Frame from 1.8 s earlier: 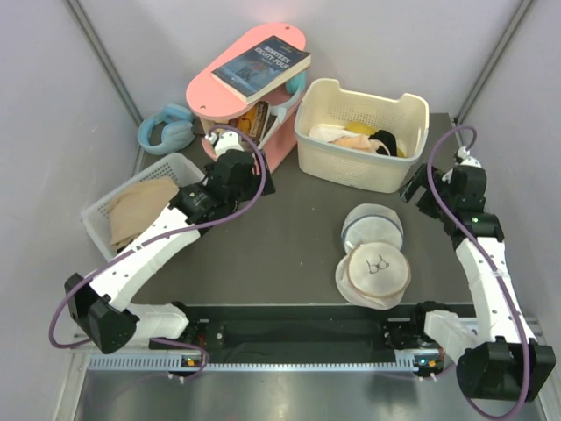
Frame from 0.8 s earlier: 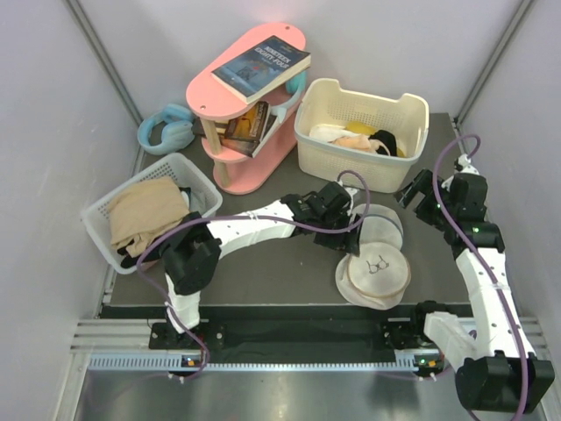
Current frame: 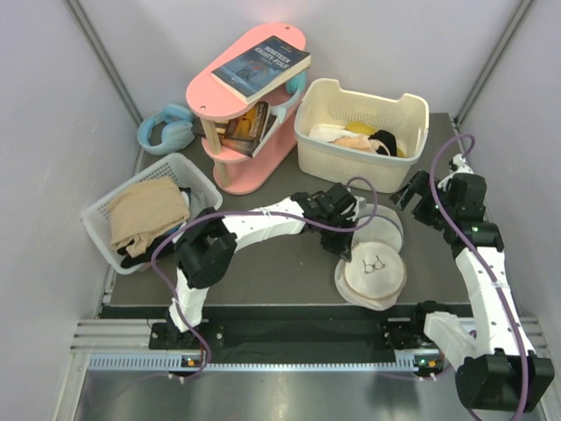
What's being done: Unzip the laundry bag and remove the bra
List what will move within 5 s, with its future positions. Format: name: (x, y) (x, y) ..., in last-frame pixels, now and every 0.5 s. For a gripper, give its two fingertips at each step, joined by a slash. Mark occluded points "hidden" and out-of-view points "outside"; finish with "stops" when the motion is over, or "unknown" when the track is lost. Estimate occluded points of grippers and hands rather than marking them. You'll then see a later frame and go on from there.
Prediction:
beige-trimmed mesh laundry bag: (371, 275) (316, 238) (297, 228) (297, 229) (297, 229) (296, 230) (296, 226) (297, 218) (298, 218) (300, 218) (306, 211)
robot's left gripper: (349, 259)/(349, 259) (288, 223)/(288, 223) (273, 232)/(296, 222) (262, 194)/(291, 190) (264, 212)/(291, 211) (275, 227)/(300, 222) (314, 237)/(336, 232) (280, 216)/(304, 210) (256, 235)/(275, 228) (268, 239)/(281, 233) (282, 228)/(282, 228)
robot's right gripper: (392, 197)/(417, 211) (366, 197)/(390, 205) (332, 203)/(356, 208) (332, 203)/(357, 208) (314, 216)/(336, 219) (324, 233)/(326, 233) (317, 193)/(317, 193) (306, 181)/(328, 182) (321, 183)/(345, 185) (325, 190)/(349, 193) (324, 191)/(346, 193)

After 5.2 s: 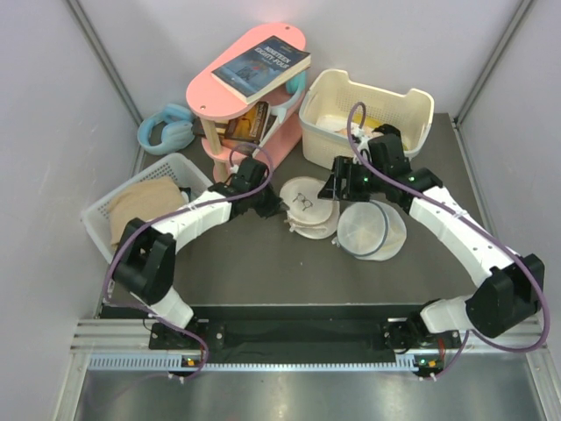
beige-trimmed mesh laundry bag: (309, 207) (306, 204) (294, 202) (285, 201) (287, 200) (286, 200) (292, 205) (301, 209) (299, 214) (298, 211) (298, 204)
robot's left gripper: (287, 209)/(287, 209) (288, 194)/(288, 194) (289, 191)/(289, 191) (288, 190)/(288, 190) (290, 191)/(290, 191) (285, 192)/(285, 192) (295, 188)/(295, 188) (280, 210)/(298, 194) (274, 217)/(285, 204) (281, 207)/(281, 207) (287, 193)/(287, 193)
robot's right gripper: (319, 195)/(337, 196) (289, 197)/(300, 196) (286, 202)/(295, 201) (290, 204)/(300, 204) (295, 208)/(300, 209) (304, 210)/(304, 210) (322, 210)/(322, 210) (299, 219)/(299, 219) (283, 221)/(283, 221) (288, 219)/(288, 219) (323, 209)/(323, 209)

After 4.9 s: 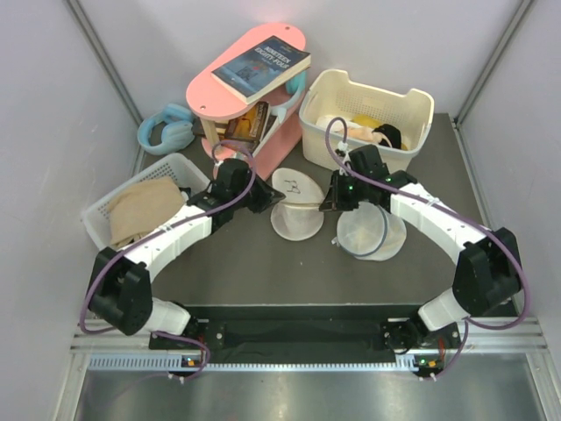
robot's left gripper: (282, 196)/(282, 196) (286, 184)/(303, 174) (267, 211)/(281, 199) (278, 206)/(278, 206) (284, 195)/(284, 195) (277, 190)/(294, 179) (273, 204)/(278, 200) (277, 204)/(277, 204) (270, 205)/(281, 193) (270, 210)/(271, 209) (269, 210)/(269, 210)
robot's right gripper: (322, 208)/(322, 208) (308, 212)/(308, 212) (280, 216)/(280, 216) (282, 217)/(282, 217) (321, 212)/(321, 212) (297, 219)/(297, 219) (279, 219)/(279, 219) (296, 220)/(296, 220) (310, 218)/(310, 218) (289, 224)/(289, 224) (295, 227)/(295, 227)

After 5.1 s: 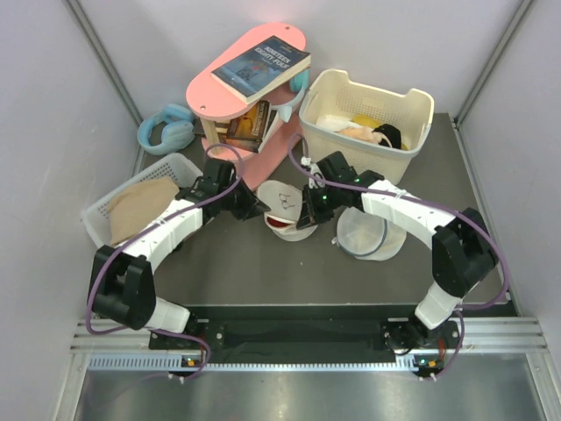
robot's left gripper: (268, 209)/(268, 209) (267, 203)/(274, 197) (249, 220)/(266, 207) (253, 228)/(260, 223) (257, 227)/(257, 227) (255, 226)/(255, 226) (252, 218)/(264, 205) (273, 221)/(280, 215) (275, 218)/(275, 218) (265, 216)/(265, 216) (270, 220)/(270, 220)
robot's right gripper: (299, 226)/(299, 226) (309, 220)/(309, 220) (287, 226)/(287, 226) (282, 226)/(282, 226) (287, 224)/(287, 224) (316, 212)/(316, 212) (316, 214)/(316, 214) (315, 215)/(315, 215) (319, 218)/(319, 218) (326, 217)/(326, 217) (321, 204)/(338, 201)

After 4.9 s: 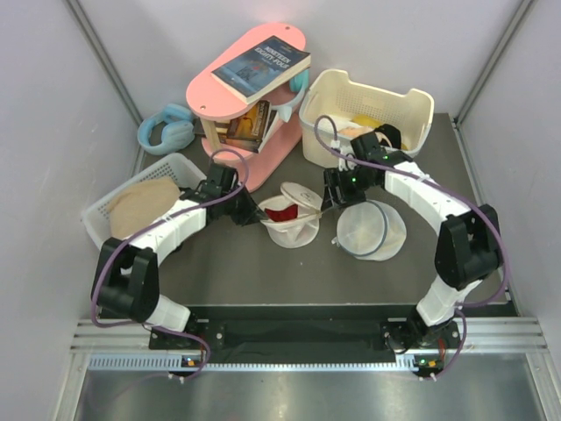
beige-trimmed mesh laundry bag: (291, 216) (296, 217) (299, 219) (287, 215) (293, 219) (300, 221) (302, 222) (301, 222) (301, 220) (298, 220) (296, 217)
robot's left gripper: (267, 218)/(267, 218) (275, 223)/(275, 223) (278, 224)/(278, 224) (269, 225)/(269, 225) (268, 224)/(268, 224) (271, 228)/(271, 228) stops
robot's right gripper: (323, 210)/(338, 207) (299, 202)/(316, 195) (301, 208)/(303, 207) (298, 190)/(298, 190) (324, 207)/(324, 207) (325, 192)/(348, 190) (279, 221)/(288, 216) (270, 229)/(287, 219) (267, 226)/(282, 218) (279, 219)/(279, 219) (290, 201)/(290, 201)

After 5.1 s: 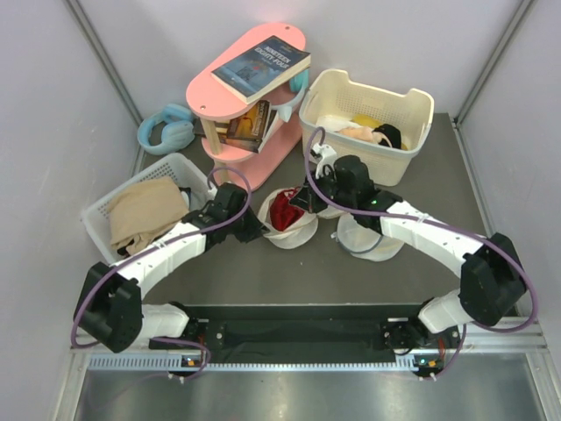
beige-trimmed mesh laundry bag: (296, 216) (299, 219) (307, 221) (310, 222) (309, 221) (308, 221) (307, 221) (307, 222) (306, 222) (304, 219) (297, 209)
red bra: (286, 210) (286, 211) (288, 202) (313, 164) (360, 107) (361, 125) (355, 118) stops
robot's right gripper: (291, 200)/(291, 200) (288, 206)/(288, 206) (283, 180)/(283, 180) (292, 164)/(292, 164) (361, 73)/(361, 73) (360, 94)/(387, 98) (329, 182)/(348, 179) (338, 222)/(357, 223) (343, 218)/(363, 219) (350, 213)/(350, 213) (338, 183)/(338, 183)

